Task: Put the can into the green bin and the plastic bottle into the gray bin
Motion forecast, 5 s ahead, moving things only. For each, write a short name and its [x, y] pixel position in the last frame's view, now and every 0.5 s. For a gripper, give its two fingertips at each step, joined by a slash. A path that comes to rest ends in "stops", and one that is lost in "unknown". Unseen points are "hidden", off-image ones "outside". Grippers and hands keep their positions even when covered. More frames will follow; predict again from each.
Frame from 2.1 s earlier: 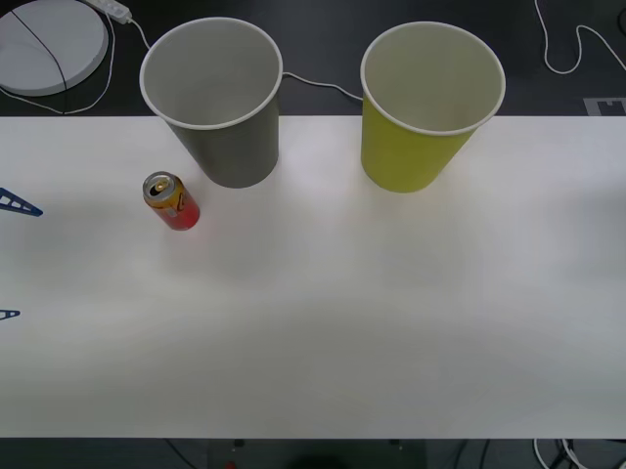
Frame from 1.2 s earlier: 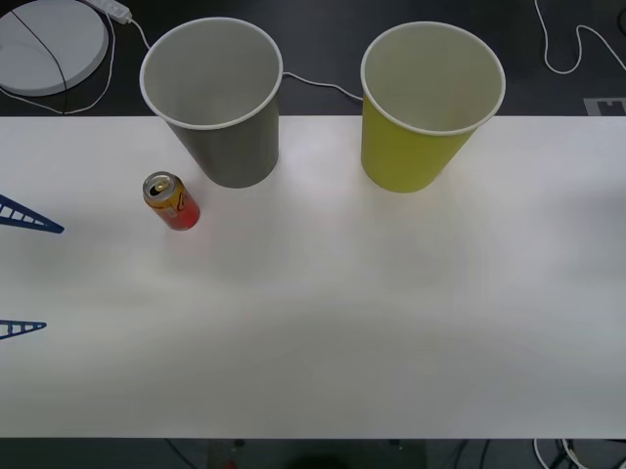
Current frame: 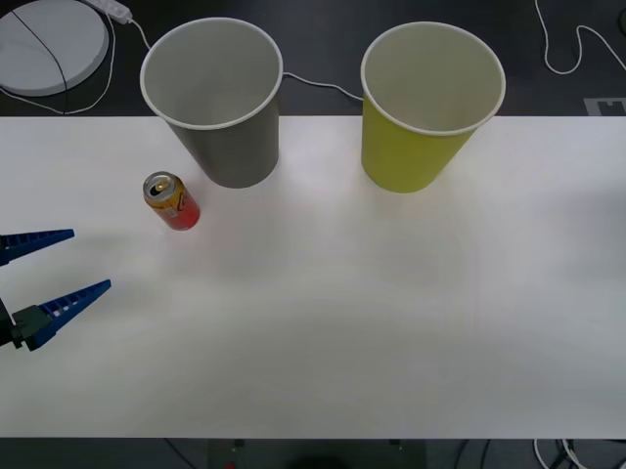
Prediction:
red and gold soda can: [171, 201] [171, 201] [171, 201] [171, 201] [171, 201] [171, 201] [172, 201] [173, 200] [179, 203] [179, 205] [159, 205]
robot's left gripper: [109, 284]/[75, 236] [126, 272]/[81, 232] [141, 271]/[89, 235] [153, 268]/[103, 238] [165, 255]/[115, 229] [178, 245]/[129, 218] [197, 225]/[151, 200] [213, 211]/[167, 186] [212, 207]/[177, 188] [200, 201]/[189, 195] [181, 201]/[171, 194]

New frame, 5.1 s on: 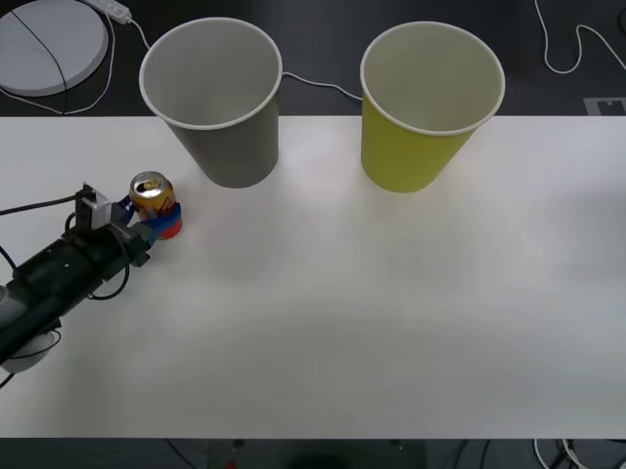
red and gold soda can: [155, 205] [119, 213] [89, 209] [69, 184] [99, 157] [182, 105] [287, 50] [374, 17] [428, 4] [451, 10] [462, 23]
robot's left gripper: [177, 202]/[167, 195] [145, 213]/[136, 205] [118, 213]/[112, 203] [90, 192]/[85, 180] [127, 174]/[121, 160] [212, 125]/[206, 109] [312, 69]/[305, 53] [408, 23]/[397, 9] [447, 7]/outside [468, 17]/[455, 5] [482, 27]/[469, 15]

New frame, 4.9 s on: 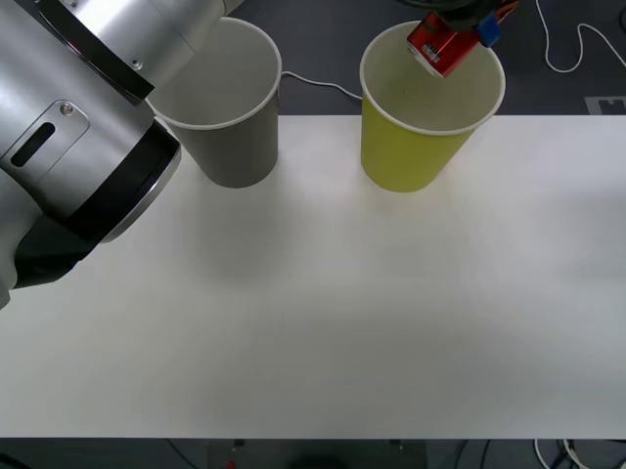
red and gold soda can: [463, 23] [458, 23] [433, 80] [414, 131] [413, 144] stops
robot's left gripper: [480, 29]/[468, 17] [473, 27]/[460, 17] [488, 44]/[444, 8] [448, 23]/outside [325, 13]/outside [208, 68]/[188, 3] [130, 147]/[136, 66] [80, 220]/[96, 130] [55, 263]/[77, 173] [59, 264]/[79, 176] [66, 276]/[87, 189]

